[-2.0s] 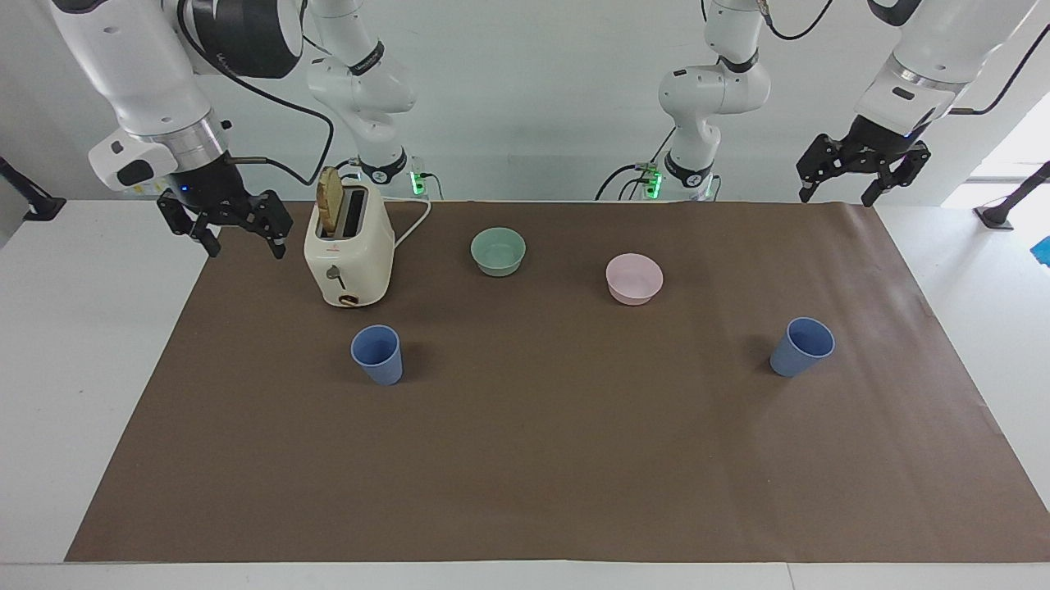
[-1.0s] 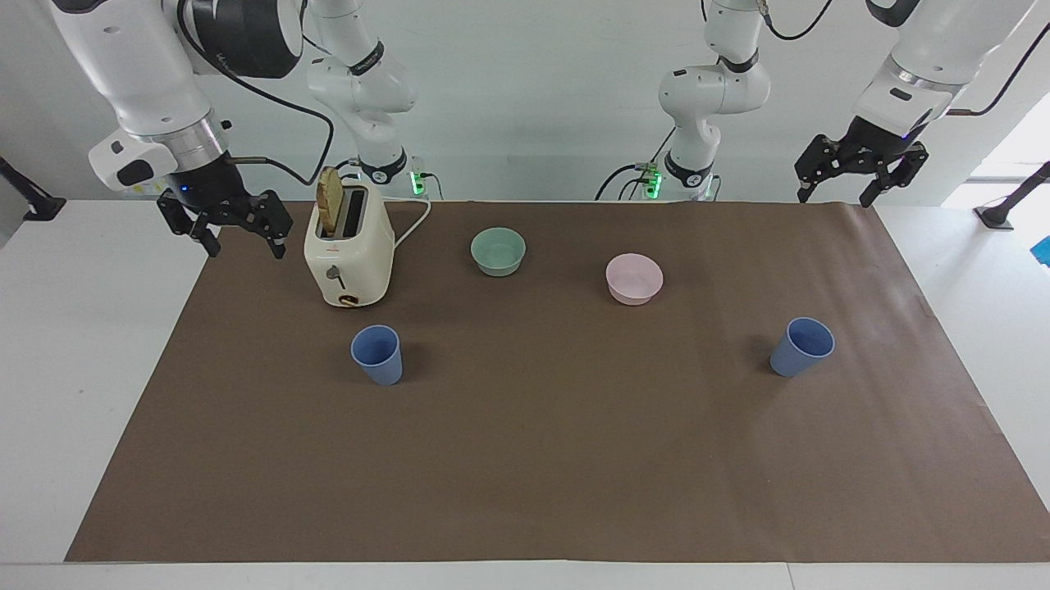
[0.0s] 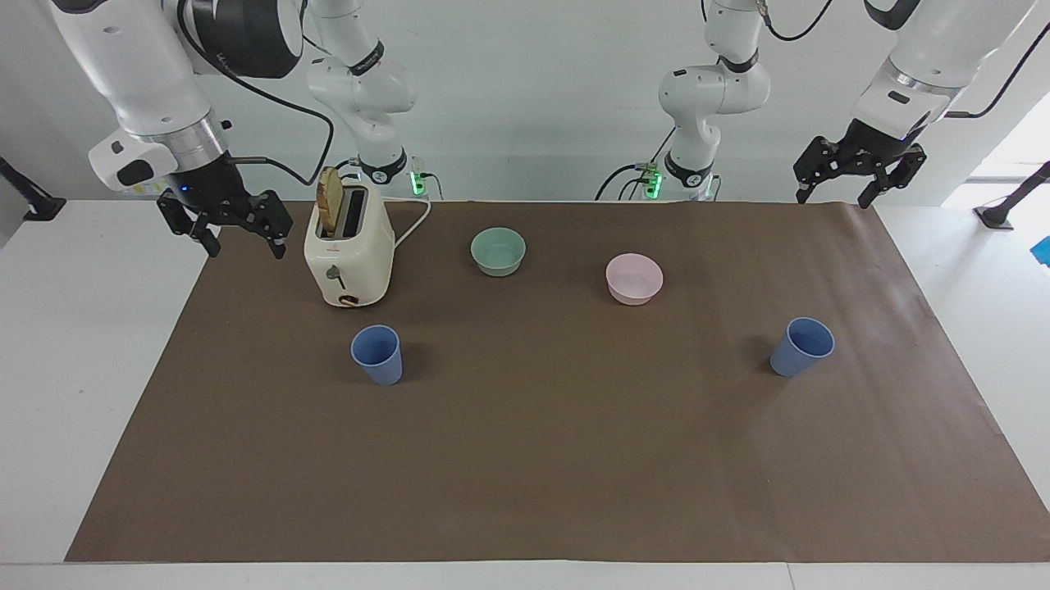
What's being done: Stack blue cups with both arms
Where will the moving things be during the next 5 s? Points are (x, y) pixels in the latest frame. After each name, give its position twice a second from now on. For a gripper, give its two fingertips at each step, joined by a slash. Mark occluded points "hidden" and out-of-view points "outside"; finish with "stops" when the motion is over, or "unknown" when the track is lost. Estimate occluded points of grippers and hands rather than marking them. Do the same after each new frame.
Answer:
blue cup: (802, 346) (802, 346) (802, 346) (802, 346) (802, 346) (802, 346) (802, 346) (804, 346) (813, 346) (729, 337) (656, 331)
robot's left gripper: (804, 200)/(862, 203) (804, 200)/(862, 203) (809, 200)/(867, 203) (831, 238)/(885, 238) (844, 303)/(893, 299) (828, 335)/(872, 330) (822, 344)/(854, 339) (829, 346)/(833, 345) (840, 340)/(842, 339) (756, 326)/(757, 326) (647, 322)/(649, 322)

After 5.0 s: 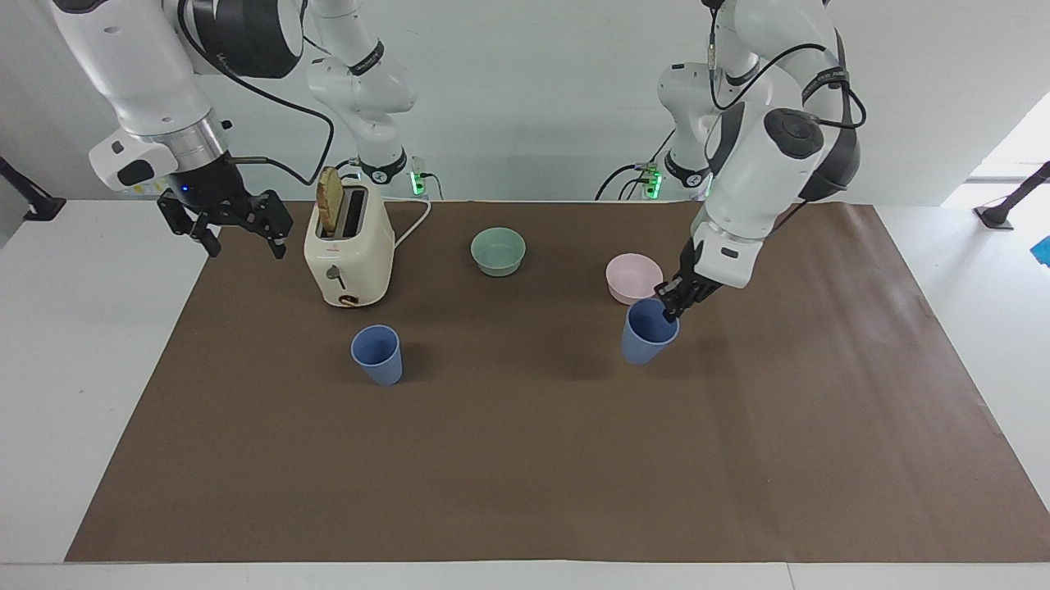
blue cup: (650, 331) (579, 337) stops
robot's left gripper: (639, 324)/(641, 323) (590, 329)/(592, 328) (589, 328)/(591, 328) (590, 331)/(592, 330) (584, 335)/(617, 327) (662, 316)/(708, 308) (726, 288)/(775, 286) (766, 244)/(820, 246) (786, 221)/(842, 224) (800, 193)/(858, 196) (803, 189)/(861, 192)
robot's right gripper: (218, 253)/(278, 254) (215, 252)/(276, 254) (213, 252)/(273, 254) (213, 252)/(274, 254) (232, 258)/(290, 259) (274, 296)/(327, 295) (310, 327)/(358, 325) (325, 342)/(371, 340) (334, 355)/(372, 353) (354, 356)/(356, 356) (355, 347)/(357, 347)

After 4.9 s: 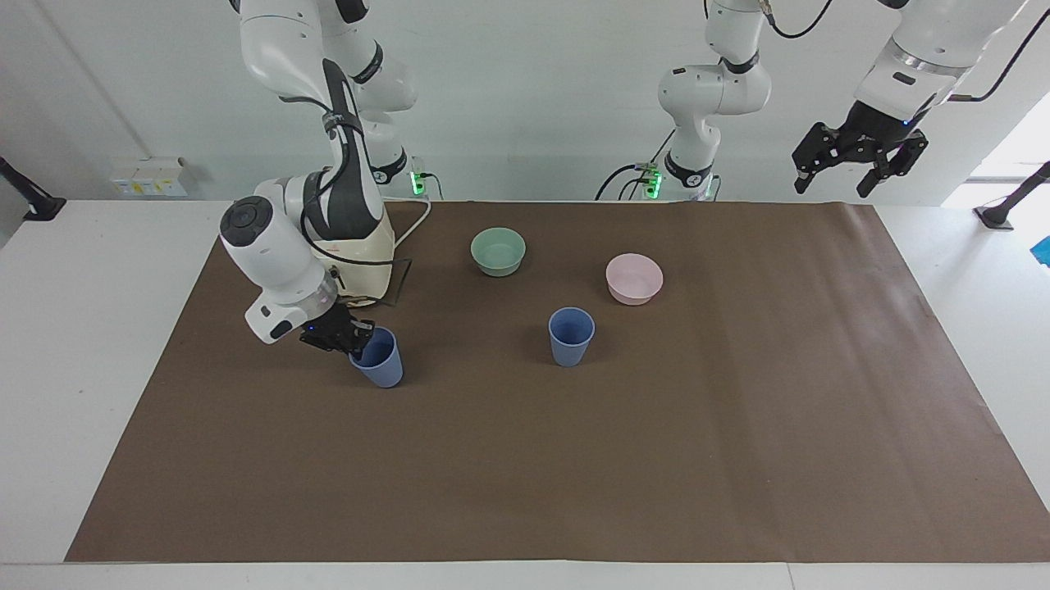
blue cup: (377, 356) (431, 334) (470, 319) (536, 293) (557, 287) (573, 296) (573, 306) (569, 313) (573, 331) stops
robot's right gripper: (355, 352)/(357, 352) (406, 332)/(409, 332) (462, 307)/(464, 307) (517, 287)/(519, 286) (546, 287)/(548, 287) (548, 295)/(551, 295) (548, 309)/(550, 309) (546, 314)/(548, 314) (543, 322)/(555, 321) (526, 322)/(564, 320) (468, 296)/(520, 294)

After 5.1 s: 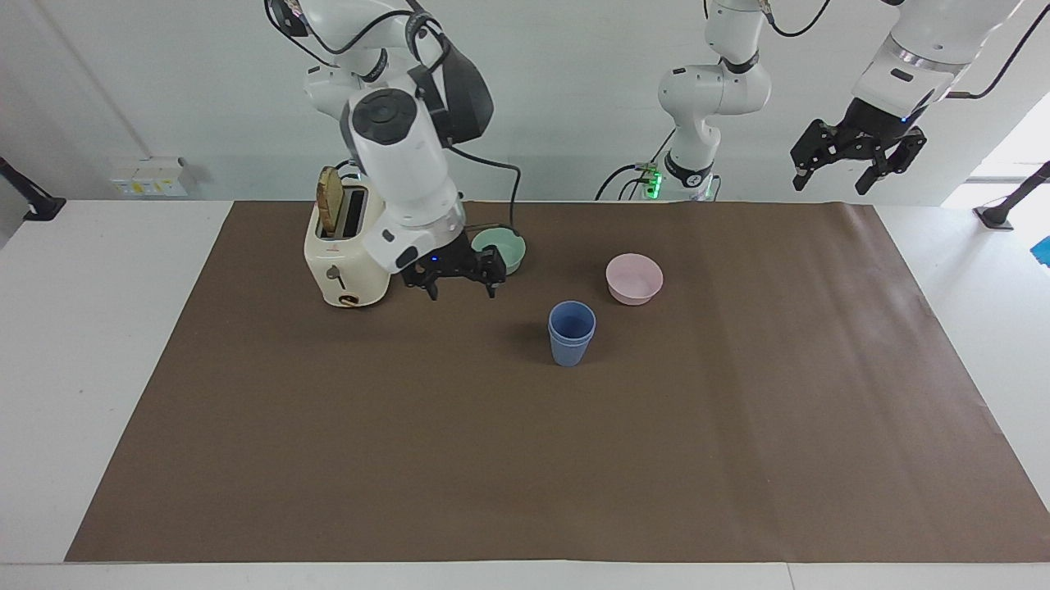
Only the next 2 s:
robot's right gripper: (441, 295)/(494, 293) (294, 291)/(350, 289) (235, 261)/(296, 260) (210, 234)/(272, 237) (203, 232)/(265, 236)

